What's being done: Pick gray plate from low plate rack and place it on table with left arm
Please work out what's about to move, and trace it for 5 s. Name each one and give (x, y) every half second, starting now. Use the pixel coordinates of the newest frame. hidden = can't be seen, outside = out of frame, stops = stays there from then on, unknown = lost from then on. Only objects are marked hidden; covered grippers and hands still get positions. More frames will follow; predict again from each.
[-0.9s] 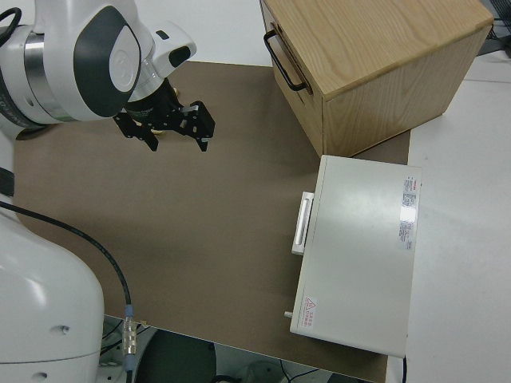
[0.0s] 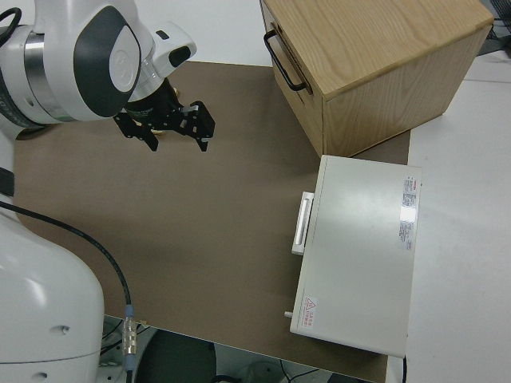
gray plate: hidden hidden hidden hidden hidden hidden hidden hidden hidden (5, 186) (16, 194)

